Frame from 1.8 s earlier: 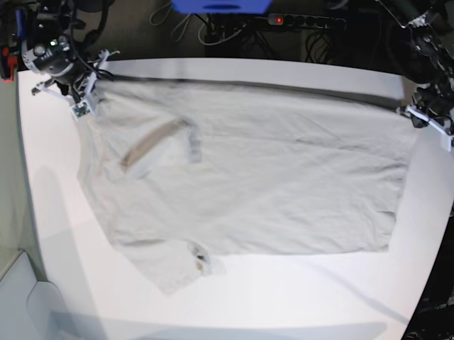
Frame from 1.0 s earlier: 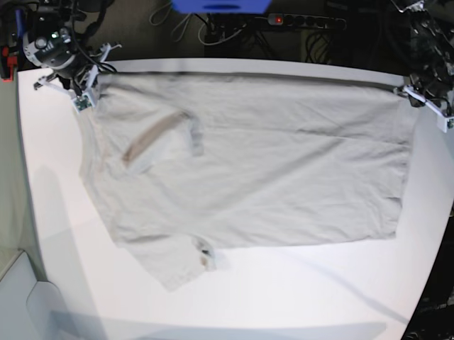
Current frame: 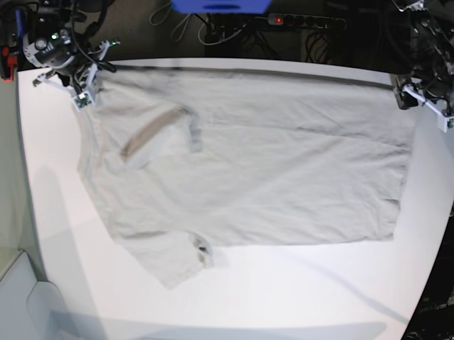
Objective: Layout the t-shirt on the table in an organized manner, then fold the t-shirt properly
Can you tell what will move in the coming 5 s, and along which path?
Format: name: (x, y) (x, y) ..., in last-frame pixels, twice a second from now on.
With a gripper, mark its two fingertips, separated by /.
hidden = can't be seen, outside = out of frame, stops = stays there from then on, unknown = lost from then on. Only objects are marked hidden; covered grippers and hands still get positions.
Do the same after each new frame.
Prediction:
robot's left gripper: (425, 102)/(401, 105) (426, 102)/(402, 105) (435, 107)/(412, 112) (436, 108)/(414, 112) (437, 109)/(414, 114) (449, 141)/(425, 146) outside/(432, 173) outside/(434, 161) outside/(433, 161) outside/(433, 162) (444, 193)/(420, 200)
robot's right gripper: (93, 77)/(91, 78) (93, 82)/(91, 83) (92, 82)/(90, 83) (92, 87)/(89, 88) (83, 88)/(72, 92) (72, 120)/(61, 123) (106, 203)/(96, 206) (116, 235)/(106, 236) (113, 226)/(104, 225) (120, 223)/(118, 223) (99, 220)/(98, 220)

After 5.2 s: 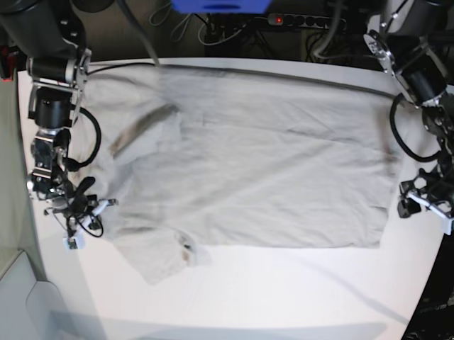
light grey t-shirt: (230, 161) (226, 161) (225, 161) (225, 161) (225, 161) (225, 158) (228, 152) (234, 139) (235, 132) (233, 127) (231, 122)
robot's left gripper: (425, 209)/(402, 214) (405, 220)/(383, 228) (387, 222)/(365, 230) (386, 212)/(365, 220) (376, 212)/(375, 212) (378, 201)/(377, 201) (387, 206)/(386, 206) (404, 204)/(403, 204) (402, 198)/(402, 198) (414, 184)/(413, 184) (413, 157)/(413, 157)
robot's right gripper: (100, 226)/(99, 226) (100, 215)/(99, 215) (100, 211)/(99, 211) (100, 211)/(99, 212) (100, 212)/(99, 212) (96, 221)/(95, 222) (89, 218)/(88, 219) (90, 194)/(88, 194) (83, 171)/(82, 172) (85, 165)/(84, 165) (86, 165)/(85, 165)

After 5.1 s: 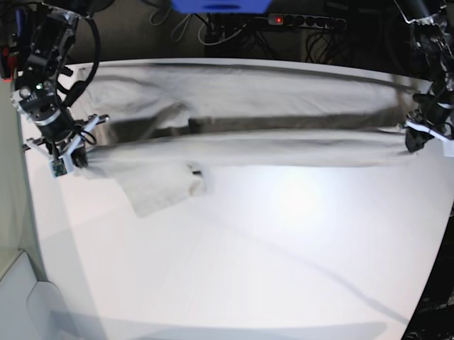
light grey t-shirt: (231, 121) (230, 118) (229, 116) (227, 116) (224, 116) (223, 113) (222, 110) (222, 107) (225, 124) (225, 129) (224, 125)
robot's left gripper: (411, 150)/(410, 150) (409, 143)/(409, 143) (425, 147)/(424, 147) (409, 121)/(409, 121) (399, 118)/(398, 118) (401, 121)/(401, 122) (401, 121)/(401, 121) (401, 121)/(401, 121) (402, 121)/(401, 122) (401, 117)/(397, 119) (428, 104)/(408, 118)
robot's right gripper: (86, 165)/(85, 165) (86, 165)/(84, 165) (86, 166)/(84, 167) (88, 156)/(87, 156) (92, 144)/(91, 145) (89, 128)/(88, 129) (77, 111)/(76, 111) (102, 93)/(101, 94) (101, 130)/(100, 130) (98, 139)/(97, 139) (92, 131)/(77, 137)

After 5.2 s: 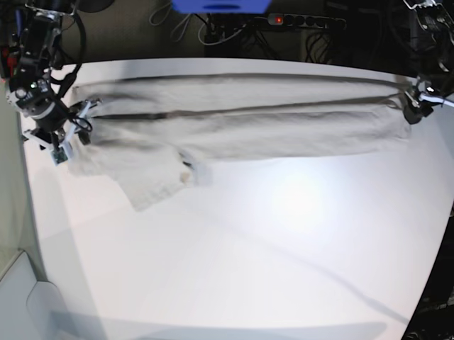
robot's left gripper: (430, 107)/(410, 121) (430, 109)/(410, 123) (430, 107)/(410, 121) (430, 105)/(410, 119) (429, 106)/(409, 121) (429, 111)/(409, 125) (431, 124)/(412, 138) (418, 126)/(397, 138) (416, 121)/(392, 132) (408, 126)/(399, 131) (399, 130)/(397, 130)
robot's right gripper: (89, 142)/(74, 148) (95, 190)/(79, 196) (144, 198)/(131, 205) (143, 199)/(134, 203) (123, 193)/(122, 194) (99, 177)/(98, 178) (90, 133)/(89, 133) (107, 127)/(106, 127) stops

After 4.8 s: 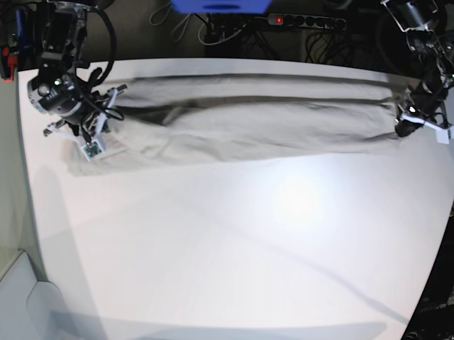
light grey t-shirt: (229, 120) (226, 120) (215, 124) (199, 124) (191, 125) (188, 125) stops
robot's left gripper: (399, 128)/(396, 130) (404, 135)/(403, 136) (339, 155)/(337, 155) (277, 151)/(275, 150) (236, 163)/(234, 162) (225, 154)/(222, 153) (212, 155)/(209, 154) (226, 159)/(193, 146) (245, 164)/(220, 157) (227, 132)/(227, 132) (241, 142)/(241, 142)

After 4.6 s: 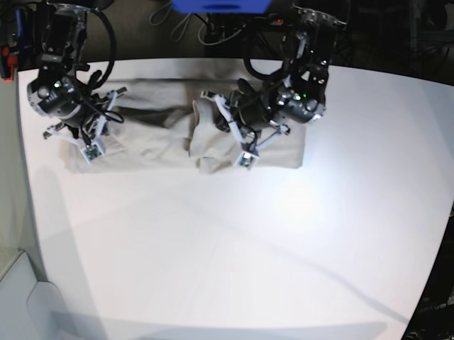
robot's left gripper: (220, 125)/(220, 125) (268, 141)/(268, 141) (290, 114)/(290, 114) (310, 136)/(310, 136) (318, 143)/(318, 143) stops
robot's right gripper: (106, 131)/(105, 131) (106, 131)/(105, 132) (106, 131)/(105, 132) (106, 131)/(104, 132) (108, 139)/(88, 149) (85, 145)/(65, 149) (93, 131)/(75, 133) (88, 133)/(70, 134) (90, 132)/(72, 133) (89, 132)/(82, 133) (76, 131)/(72, 131)

